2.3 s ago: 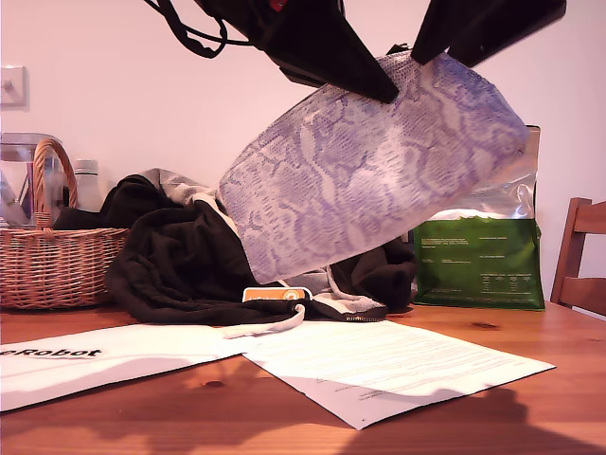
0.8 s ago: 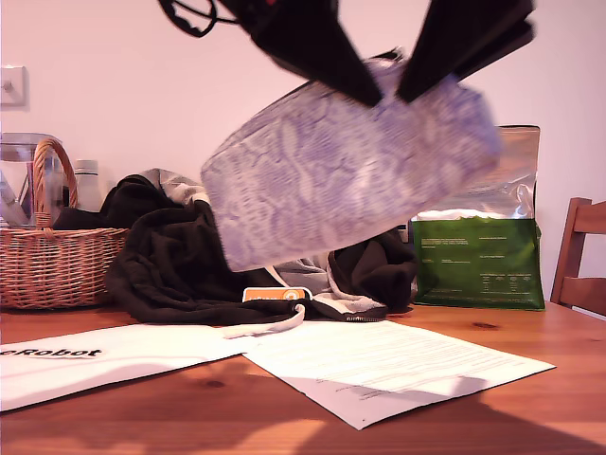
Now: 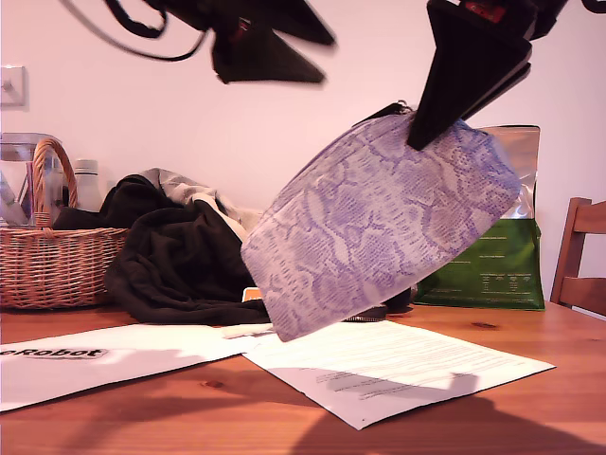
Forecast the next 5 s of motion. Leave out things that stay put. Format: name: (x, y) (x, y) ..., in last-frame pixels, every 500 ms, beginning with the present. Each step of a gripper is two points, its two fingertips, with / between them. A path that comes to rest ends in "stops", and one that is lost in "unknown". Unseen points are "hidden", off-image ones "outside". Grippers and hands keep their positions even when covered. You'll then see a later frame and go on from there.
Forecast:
purple snakeskin-print zipper pouch: (374, 220) (372, 221) (371, 221) (371, 221) (376, 224) (372, 225) (369, 224) (372, 226) (374, 227) (380, 228) (386, 229)
robot's left gripper: (327, 90)/(337, 60) (341, 118)/(347, 68) (354, 123)/(361, 71) (354, 142)/(365, 91) (368, 139)/(380, 88) (373, 169)/(387, 122) (390, 146)/(397, 102) (400, 139)/(404, 114) (402, 136)/(403, 135) (379, 146)/(379, 144) (335, 179)/(335, 179)

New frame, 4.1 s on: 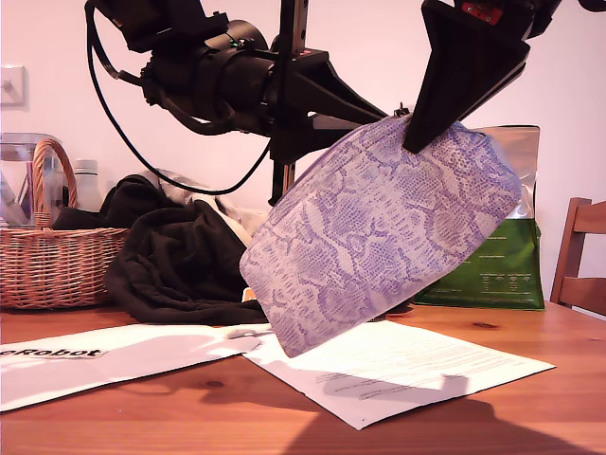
purple snakeskin-print zipper pouch: (375, 227) (381, 228) (387, 229) (370, 223) (344, 214) (341, 214) (348, 216) (367, 223) (395, 235) (399, 224) (421, 132)
robot's left gripper: (399, 137)/(400, 136) (373, 150)/(373, 149) (329, 179)/(330, 179) (358, 168)/(368, 131) (348, 161)/(359, 114) (373, 149)/(382, 102) (376, 131)/(376, 128) (362, 150)/(363, 147) (362, 174)/(363, 171) (312, 197)/(313, 195) (295, 223)/(296, 221)
robot's right gripper: (405, 150)/(407, 149) (409, 151)/(413, 150) (416, 154)/(420, 153) (391, 145)/(393, 143) (376, 134)/(376, 130) (375, 133)/(375, 130) (377, 135)/(377, 132) (392, 145)/(396, 144) (416, 160)/(422, 161) (426, 160)/(431, 161) (434, 55)/(439, 57)

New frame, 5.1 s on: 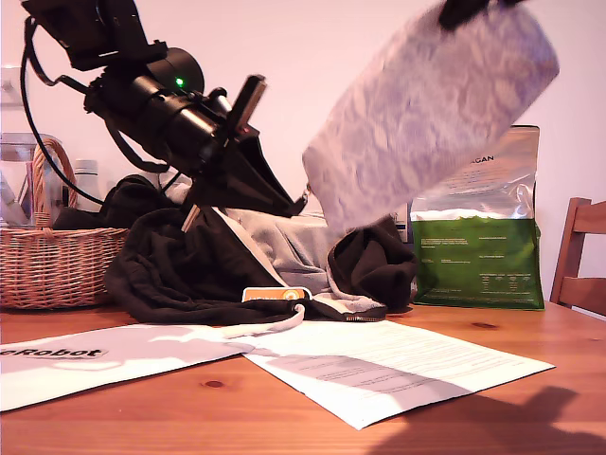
purple snakeskin-print zipper pouch: (427, 110) (374, 140) (320, 171) (281, 205) (301, 251) (321, 297) (333, 326) stops
robot's left gripper: (288, 224)/(289, 223) (285, 223)/(296, 206) (240, 207)/(240, 207) (226, 160)/(226, 160) (230, 161)/(230, 161) (251, 158)/(251, 158) (252, 156)/(252, 156) (224, 118)/(224, 117) (150, 127)/(150, 127) (78, 145)/(79, 145) (15, 91)/(15, 91)
robot's right gripper: (442, 25)/(448, 27) (426, 36)/(432, 38) (373, 53)/(378, 55) (309, 132)/(313, 133) (347, 230)/(351, 229) (383, 290)/(391, 283) (387, 265)/(410, 260) (425, 145)/(439, 149) (520, 66)/(521, 66) outside outside

